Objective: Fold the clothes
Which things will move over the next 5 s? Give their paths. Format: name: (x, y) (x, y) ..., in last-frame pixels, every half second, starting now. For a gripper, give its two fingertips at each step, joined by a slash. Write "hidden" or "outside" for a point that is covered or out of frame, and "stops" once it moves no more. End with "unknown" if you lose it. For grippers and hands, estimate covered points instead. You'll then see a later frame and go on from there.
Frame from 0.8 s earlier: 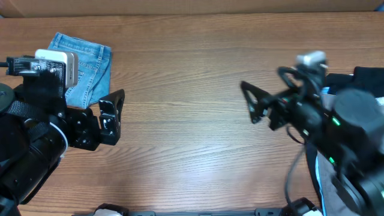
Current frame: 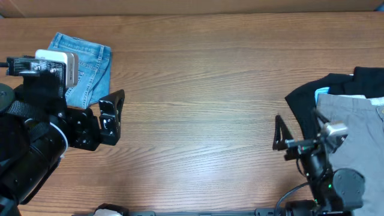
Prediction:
robot's left gripper: (71, 87)/(122, 95) (71, 87)/(122, 95) (71, 87)/(122, 95) (71, 87)/(122, 95) (70, 87)/(121, 94) (51, 45)/(109, 55) (73, 73)/(122, 84) (93, 116)/(132, 124) (106, 124)/(140, 131) (109, 124)/(142, 130) (109, 124)/(142, 130)
robot's right gripper: (277, 116)/(311, 110) (269, 125)/(300, 115) (264, 129)/(293, 120) stops

